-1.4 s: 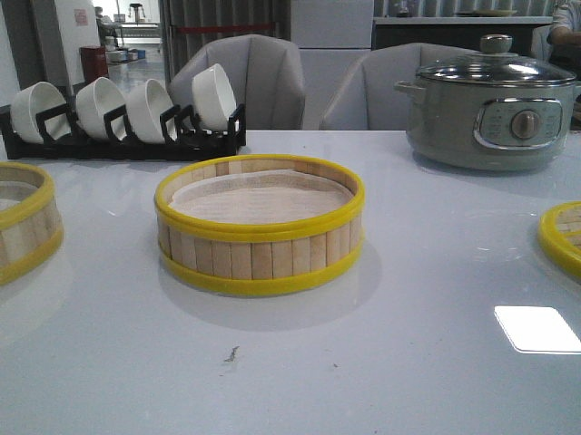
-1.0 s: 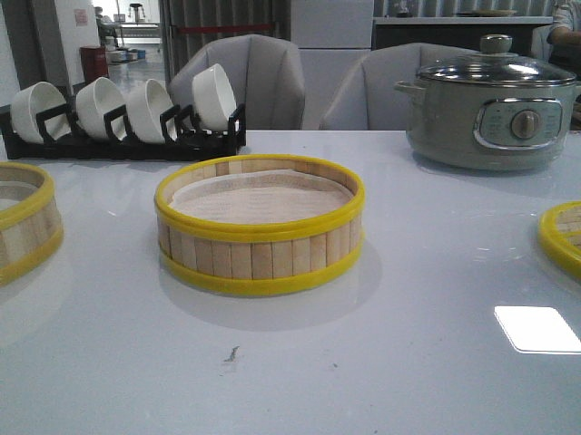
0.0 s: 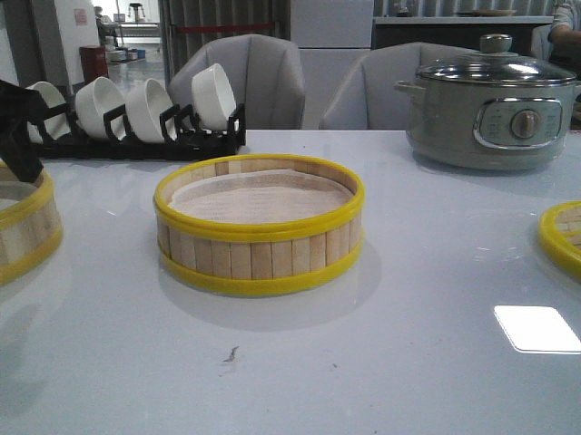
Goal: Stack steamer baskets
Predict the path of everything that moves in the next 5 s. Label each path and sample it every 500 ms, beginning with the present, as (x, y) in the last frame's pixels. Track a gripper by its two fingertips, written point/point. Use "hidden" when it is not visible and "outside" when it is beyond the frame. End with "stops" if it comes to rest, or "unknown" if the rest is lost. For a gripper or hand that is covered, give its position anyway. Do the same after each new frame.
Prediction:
bamboo steamer basket with yellow rims: (25, 222) (25, 222) (26, 218) (49, 184) (153, 123) (217, 151) (256, 169) stops
left gripper: (33, 181)/(0, 169) (48, 227)/(7, 214) (49, 231)/(27, 220) (95, 181)/(74, 171) (251, 115)/(230, 107) (317, 154)/(296, 145) (358, 178)/(336, 168) (359, 179)/(337, 169) (360, 180)/(337, 170) (369, 154)/(332, 141) outside

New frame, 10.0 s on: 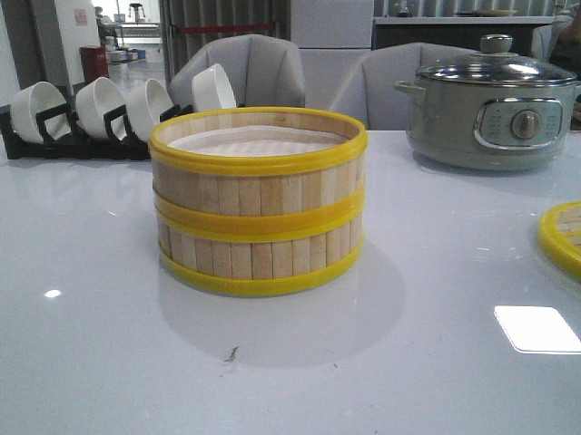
woven steamer lid with yellow rim: (563, 237) (563, 237) (563, 237) (563, 237) (563, 237) (563, 237) (554, 204) (531, 148) (371, 52) (261, 123) (260, 123)
right gripper: outside outside outside outside outside outside outside (545, 113)/(572, 111) outside (251, 88)/(276, 85) (249, 89)/(276, 85)

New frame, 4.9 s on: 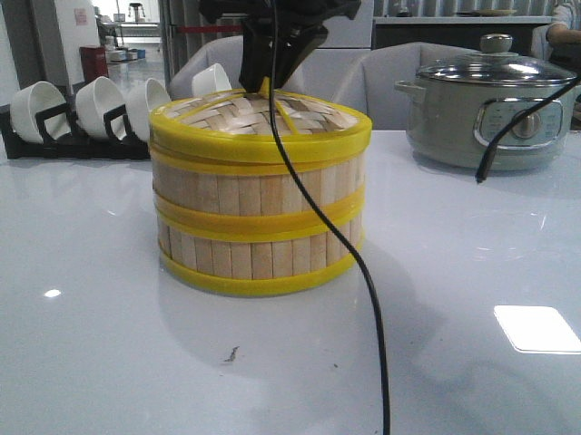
right gripper: (251, 91)/(276, 87) (243, 87)/(277, 81) (244, 48)/(282, 43) (245, 17)/(287, 14) outside outside outside outside outside outside outside

